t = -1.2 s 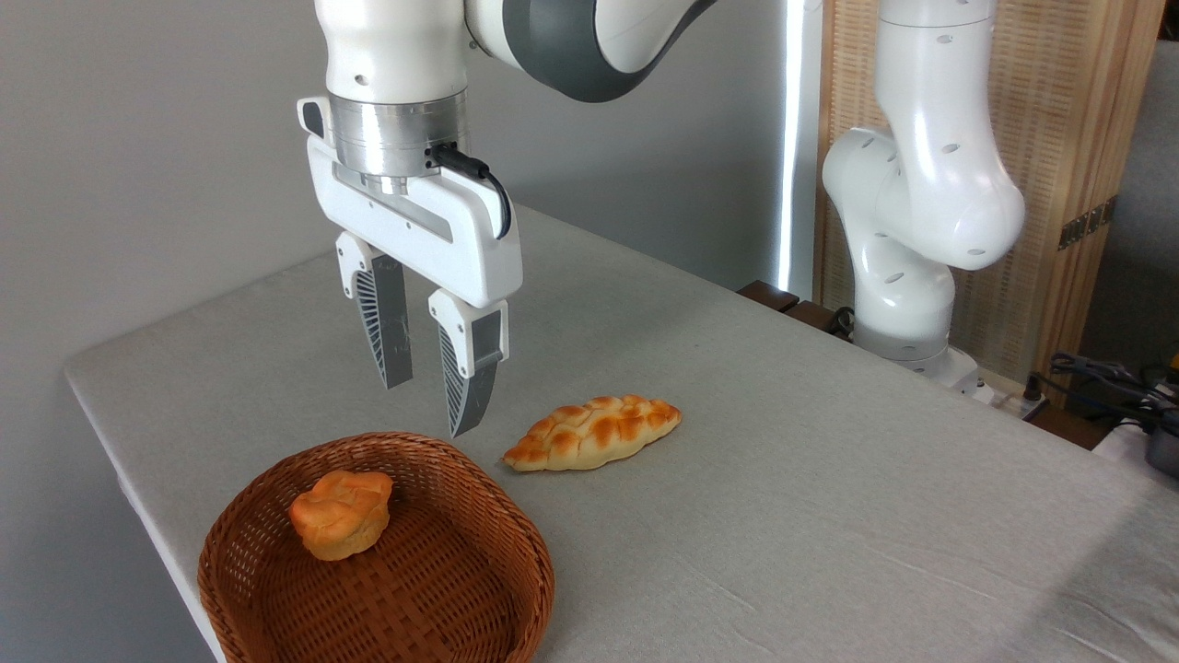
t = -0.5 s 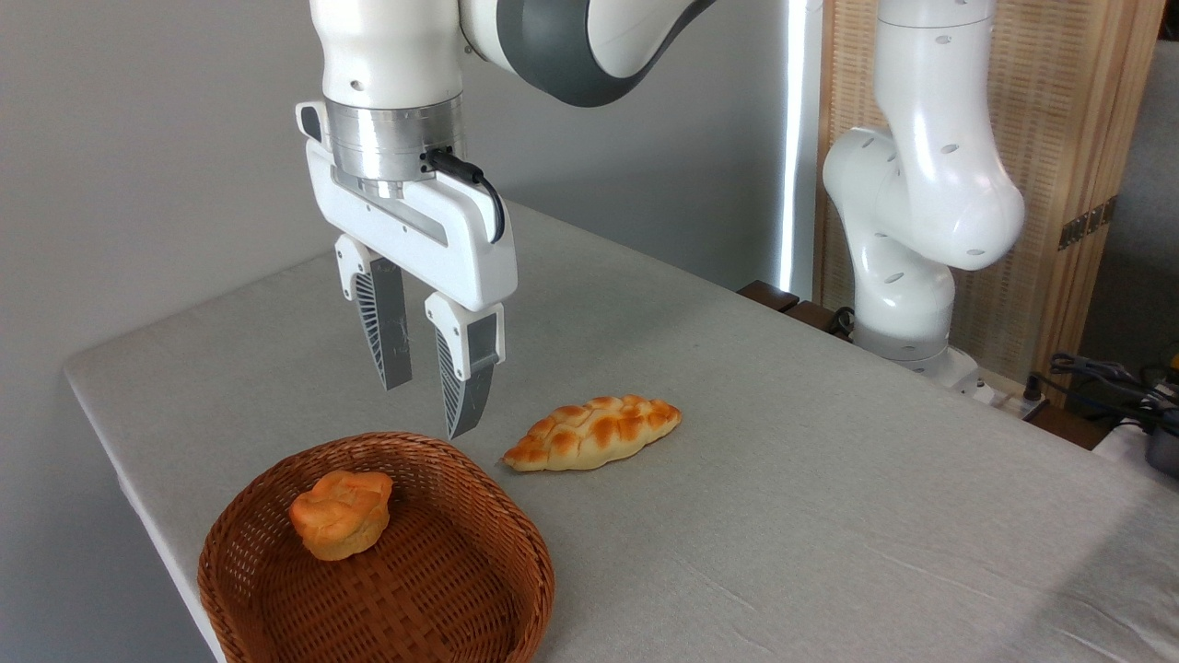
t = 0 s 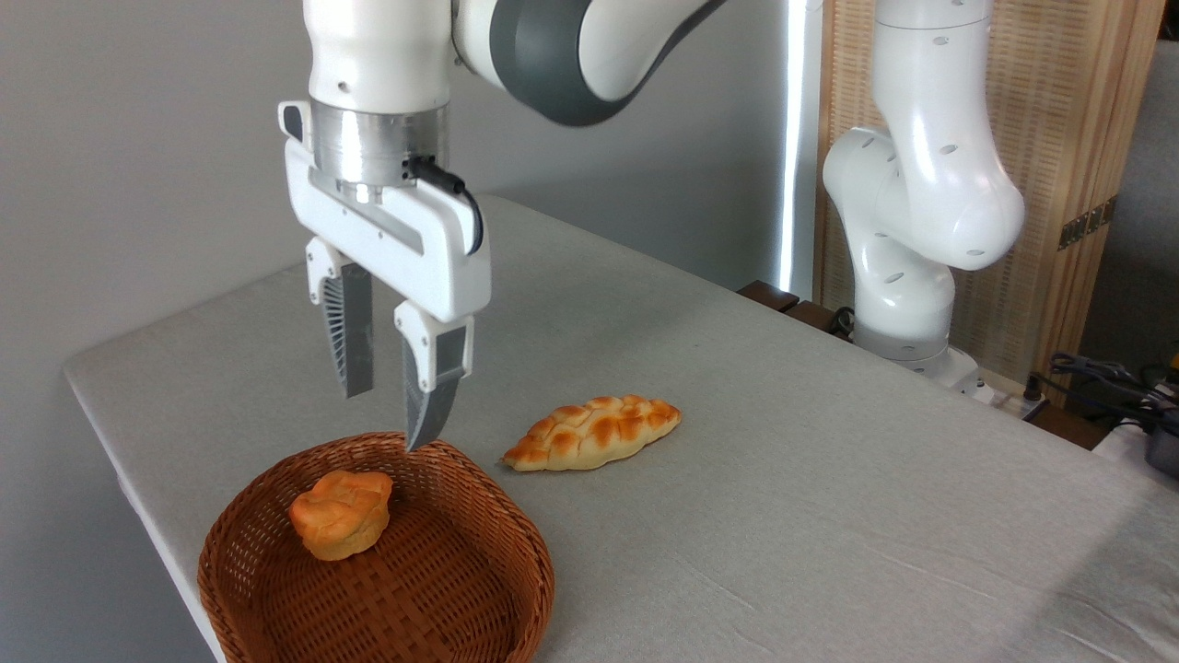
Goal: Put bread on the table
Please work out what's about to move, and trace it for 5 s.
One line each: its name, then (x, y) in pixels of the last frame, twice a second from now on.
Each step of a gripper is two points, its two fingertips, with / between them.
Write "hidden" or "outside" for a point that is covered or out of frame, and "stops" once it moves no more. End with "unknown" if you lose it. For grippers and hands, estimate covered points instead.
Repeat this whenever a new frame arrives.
round orange bread bun: (341, 514) (341, 514) (341, 514) (341, 514) (342, 516) (335, 499) (412, 430) (521, 426) (595, 475) (602, 486) (602, 486)
robot gripper: (359, 392)/(420, 446) (349, 425)/(402, 476) (340, 457)/(384, 506) (330, 490)/(367, 536) (335, 496)/(360, 531) (329, 476)/(353, 508) (403, 404)/(436, 437) (507, 400)/(545, 434) (575, 442)/(616, 483) (539, 422)/(592, 479) (453, 398)/(507, 453)

